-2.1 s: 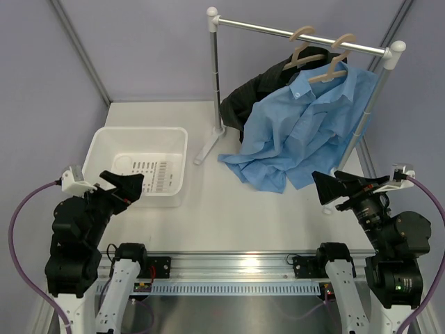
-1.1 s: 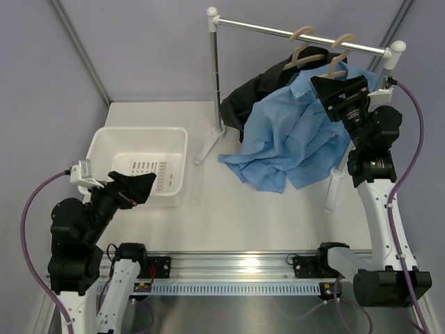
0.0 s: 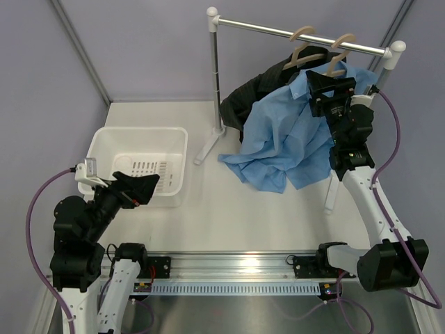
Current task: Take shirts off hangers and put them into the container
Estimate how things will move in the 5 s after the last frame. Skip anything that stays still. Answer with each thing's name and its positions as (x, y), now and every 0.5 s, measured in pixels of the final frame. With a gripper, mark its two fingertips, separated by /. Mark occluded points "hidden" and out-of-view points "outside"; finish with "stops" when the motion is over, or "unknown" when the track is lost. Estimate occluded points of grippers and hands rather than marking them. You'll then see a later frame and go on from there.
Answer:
light blue shirt: (299, 130) (298, 131) (298, 131) (298, 131) (299, 131) (305, 130) (302, 138) (281, 159) (263, 177) (261, 181) (258, 186)
beige hanger: (323, 84) (322, 84) (322, 84) (322, 84) (322, 85) (337, 84) (325, 99) (294, 128) (275, 148) (274, 153) (274, 157)
robot's left gripper: (138, 177)/(158, 174) (163, 153)/(178, 155) (220, 118)/(236, 137) (251, 98)/(264, 123) (270, 95)/(278, 110) (284, 104)/(285, 105) (294, 98)/(295, 99) (255, 145)/(255, 145) (233, 164)/(234, 164) (237, 170)/(238, 171) (236, 171)/(237, 172)
robot's right gripper: (309, 72)/(309, 88) (323, 81)/(330, 96) (311, 132)/(325, 140) (287, 174)/(302, 179) (289, 184)/(305, 187) (290, 185)/(305, 187) (290, 186)/(306, 188) (287, 184)/(304, 186) (280, 152)/(297, 153) (284, 146)/(301, 145) (287, 143)/(306, 141)

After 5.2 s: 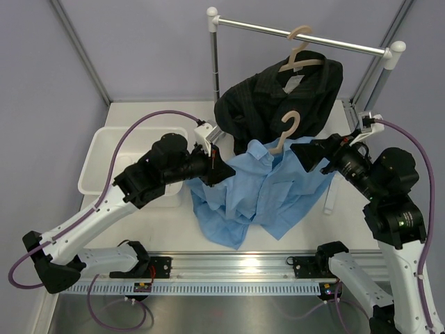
light blue shirt: (257, 189) (258, 190) (259, 192) (259, 192) (261, 194) (262, 196) (266, 194) (269, 192) (266, 192) (267, 194) (268, 202)
beige hanger: (273, 159) (278, 159) (282, 159) (283, 159) (286, 161) (289, 163) (300, 162) (310, 163) (311, 165) (309, 167) (303, 173)
robot's left gripper: (234, 171)/(235, 171) (235, 174)/(236, 175) (237, 173)/(238, 174) (240, 171)/(241, 172) (229, 180)/(232, 183) (227, 176)/(227, 176) (218, 174)/(225, 181) (225, 180)/(225, 180) (160, 156)/(160, 156) (170, 166)/(183, 173) (213, 165)/(224, 193)
robot's right gripper: (292, 144)/(311, 141) (279, 138)/(297, 138) (281, 138)/(291, 138) (287, 140)/(288, 140) (295, 138)/(297, 138) (301, 145)/(303, 145) (318, 143)/(320, 143) (322, 142)/(325, 142) (331, 146)/(334, 147) (331, 147)/(334, 148) (318, 153)/(321, 154)

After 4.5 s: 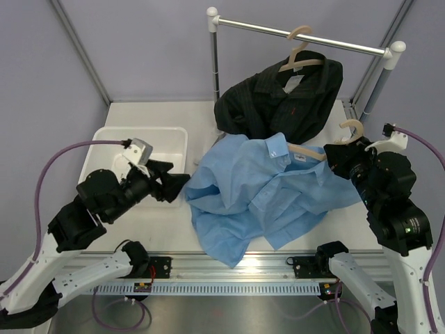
light blue shirt: (267, 194) (268, 203) (269, 200) (256, 197) (264, 192) (269, 193) (268, 197) (246, 214) (230, 226) stops
beige hanger: (309, 167) (303, 174) (302, 171) (290, 171) (282, 153) (281, 151) (281, 157) (254, 185) (235, 199) stops
robot's left gripper: (175, 165)/(191, 175) (215, 166)/(225, 193) (227, 180)/(227, 180) (194, 163)/(194, 163) (203, 174)/(203, 174) (226, 194)/(226, 194) (218, 186)/(219, 188) (231, 197)/(231, 197) (228, 193)/(228, 193) stops
robot's right gripper: (328, 147)/(331, 148) (318, 153)/(320, 154) (320, 151)/(322, 151) (314, 156)/(315, 157) (299, 133)/(300, 134) (299, 117)/(298, 118) (299, 133)/(299, 133) (294, 140)/(294, 140) (287, 151)/(294, 153) (261, 171)/(269, 179) (251, 165)/(257, 174)

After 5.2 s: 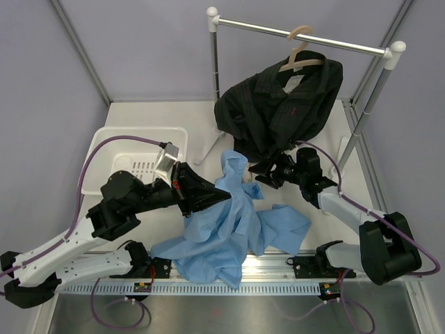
light blue shirt: (228, 228) (228, 228) (229, 226) (246, 218) (257, 216) (260, 218) (263, 221) (266, 224) (267, 227) (261, 227) (257, 234)
beige hanger: (233, 199) (233, 199) (245, 197) (274, 191) (293, 191) (296, 194) (300, 197) (301, 200) (301, 204) (294, 203) (281, 190)
robot's left gripper: (231, 194)/(231, 194) (231, 195)/(231, 195) (220, 200)/(220, 200) (231, 203)/(231, 203) (214, 197)/(214, 197) (189, 197)/(189, 197) (198, 195)/(204, 211) (211, 185)/(214, 217) (226, 207)/(227, 209) (215, 200)/(215, 200) (238, 216)/(238, 216)
robot's right gripper: (250, 169)/(256, 177) (242, 177)/(247, 182) (260, 168)/(263, 170) (306, 153)/(311, 155) (339, 160)/(345, 162) (352, 164)/(357, 167) (349, 163)/(355, 165) (340, 164)/(346, 164) (342, 165)/(348, 165) (340, 167)/(345, 167) (328, 157)/(330, 160)

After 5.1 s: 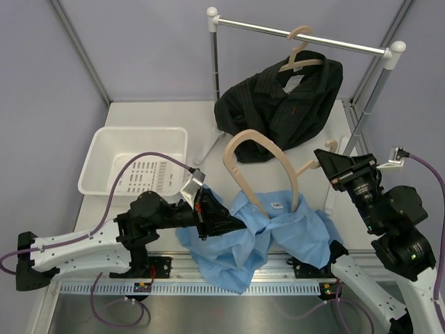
beige hanger: (277, 186) (283, 199) (285, 215) (281, 217) (280, 208) (267, 199) (266, 159) (304, 119) (313, 106) (329, 88) (335, 85)
robot's left gripper: (246, 223)/(246, 223) (194, 196)/(197, 224) (198, 208)/(192, 244) (222, 206)/(220, 239) (229, 207)/(230, 207) (216, 199)/(216, 199) (215, 171)/(215, 172) (291, 127)/(292, 128) (295, 116)/(296, 116) (312, 100)/(313, 100) (313, 105)/(314, 106)
robot's right gripper: (318, 150)/(319, 152) (349, 148)/(353, 148) (317, 161)/(322, 160) (306, 163)/(311, 162) (307, 160)/(312, 159) (312, 171)/(334, 161) (316, 187)/(322, 187) (343, 191)/(343, 191) (351, 198)/(351, 198) (344, 201)/(344, 201) (339, 202)/(339, 202)

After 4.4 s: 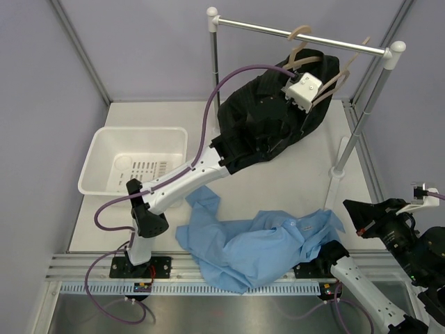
light blue shirt: (252, 244) (252, 244) (252, 244) (252, 244) (252, 244) (252, 244) (252, 243) (250, 235) (250, 230) (247, 222) (218, 184)
robot's left gripper: (308, 103)/(309, 104) (315, 103)/(315, 104) (310, 101)/(311, 101) (299, 113)/(300, 113) (269, 123)/(295, 143) (236, 199)/(257, 217) (254, 242)/(273, 265) (238, 220)/(258, 237) (244, 227)/(262, 243) (252, 228)/(253, 228) (225, 158)/(226, 158)
robot's right gripper: (347, 200)/(347, 200) (341, 202)/(341, 202) (336, 202)/(336, 202) (336, 202)/(336, 202) (327, 201)/(347, 201) (318, 199)/(338, 198) (318, 201)/(338, 200) (318, 202)/(338, 201) stops

